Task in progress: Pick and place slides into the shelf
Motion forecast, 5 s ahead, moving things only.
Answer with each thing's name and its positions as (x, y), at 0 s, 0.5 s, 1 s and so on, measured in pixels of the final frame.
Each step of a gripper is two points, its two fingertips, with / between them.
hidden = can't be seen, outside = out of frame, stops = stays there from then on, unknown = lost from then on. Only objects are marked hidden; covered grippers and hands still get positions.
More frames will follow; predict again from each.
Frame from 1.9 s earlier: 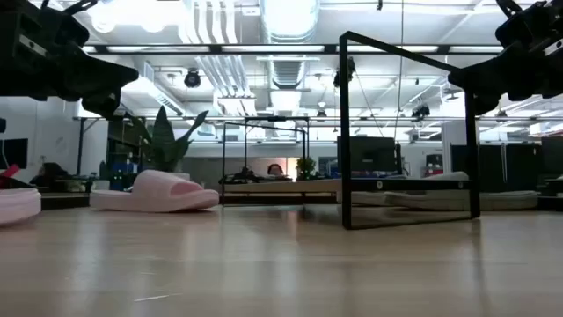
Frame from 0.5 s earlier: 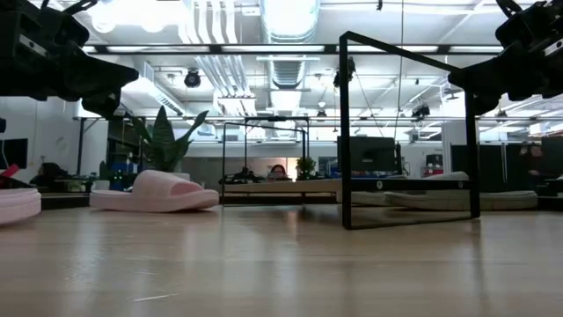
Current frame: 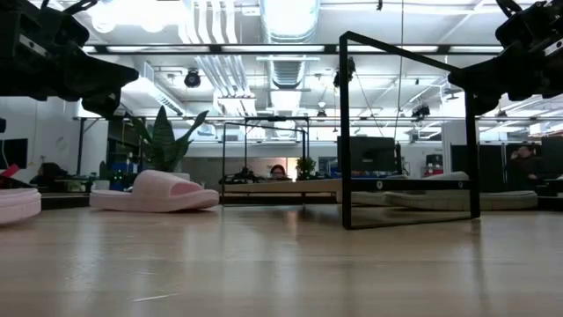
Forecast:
robot's left gripper: (135, 83)/(135, 83) (135, 83)/(135, 83) (135, 83)/(135, 83) (135, 83)/(135, 83) (135, 83)/(135, 83) (135, 83)/(135, 83) (135, 83)/(135, 83) (135, 83)/(135, 83) (135, 80)/(135, 80) (143, 78)/(141, 76) (146, 71)/(139, 61)
robot's right gripper: (449, 79)/(449, 79) (449, 79)/(449, 79) (449, 79)/(449, 79) (449, 79)/(449, 79) (449, 79)/(449, 79) (449, 79)/(449, 79) (449, 79)/(449, 79) (449, 78)/(449, 78) (447, 54)/(447, 54) (439, 43)/(438, 50) (452, 43)/(457, 61)

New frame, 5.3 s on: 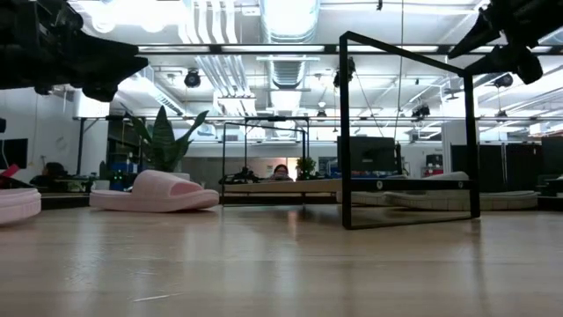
beige slide sandal: (460, 194) (460, 194) (460, 194) (460, 194) (460, 194) (460, 194) (460, 194) (459, 194) (457, 191) (450, 163) (420, 131)
robot's right gripper: (448, 60)/(457, 75) (470, 84)/(485, 98) (458, 91)/(475, 104) (438, 114)/(455, 124) (443, 151)/(461, 157) (440, 172)/(458, 178) (430, 178)/(447, 185) (433, 184)/(441, 188) (434, 177)/(434, 177) (430, 152)/(430, 152) (408, 115)/(408, 115)

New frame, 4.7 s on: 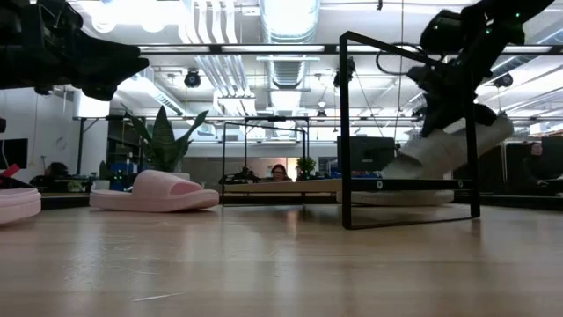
beige slide sandal: (447, 151) (403, 117) (347, 108) (319, 121) (300, 136) (283, 148) (280, 155) (277, 161) (273, 168) stops
robot's right gripper: (423, 137)/(423, 137) (391, 98)/(391, 99) (338, 89)/(338, 89) (292, 108)/(292, 108) (277, 126)/(277, 126) (275, 131)/(275, 131) (265, 136)/(265, 136) (264, 141)/(265, 143) (265, 137)/(272, 148) (272, 115)/(279, 127) (277, 127)/(286, 140)

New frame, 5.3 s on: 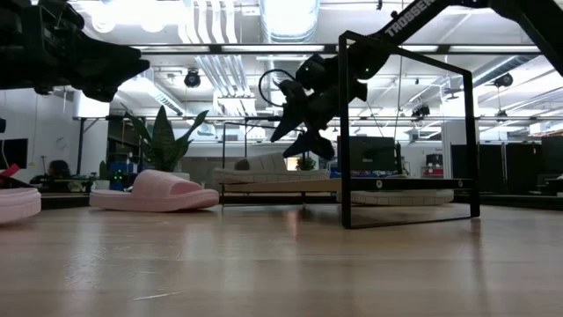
beige slide sandal: (270, 170) (270, 170) (270, 171) (273, 169) (276, 167) (276, 164) (276, 160) (272, 158) (271, 158) (270, 161) (269, 165)
robot's right gripper: (272, 140)/(280, 154) (267, 139)/(275, 153) (267, 149)/(273, 159) (270, 154)/(270, 154) (272, 146)/(272, 147) (272, 140)/(272, 141) (272, 139)/(272, 139) (271, 138)/(271, 138) (270, 139)/(270, 139) (267, 136)/(267, 138) (268, 135)/(269, 143)

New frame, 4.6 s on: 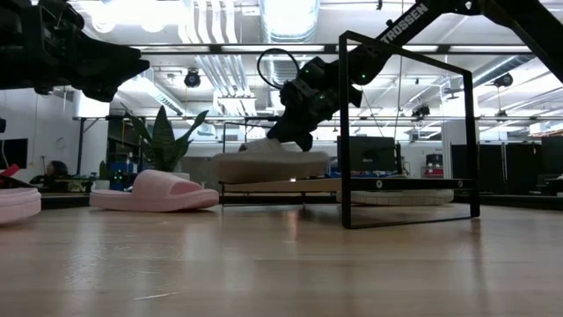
robot's right gripper: (267, 135)/(268, 139) (269, 136)/(271, 145) (275, 131)/(276, 140) (299, 152)/(297, 154) (308, 165)/(308, 165) (309, 174)/(309, 174) (300, 173)/(300, 173) (301, 173)/(301, 173) (278, 159)/(278, 159) (269, 174)/(269, 174) (259, 175)/(259, 175)

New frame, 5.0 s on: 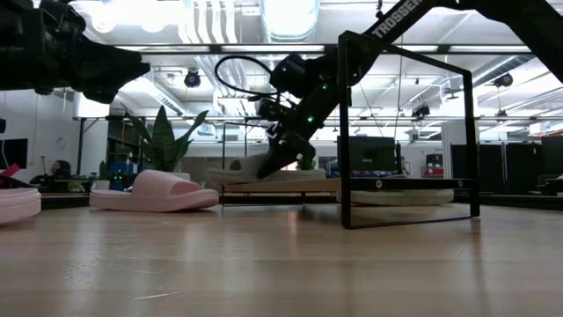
beige slide sandal: (396, 193) (396, 193) (396, 193) (396, 193) (396, 193) (396, 193) (396, 193) (397, 193) (400, 193) (395, 177) (377, 139)
robot's right gripper: (259, 175)/(259, 175) (259, 174)/(259, 174) (275, 154)/(275, 154) (319, 133)/(323, 131) (365, 155)/(370, 154) (388, 176)/(393, 173) (395, 182)/(398, 179) (399, 181)/(402, 177) (402, 183)/(406, 177) (411, 175)/(411, 174) (383, 136)/(383, 136)

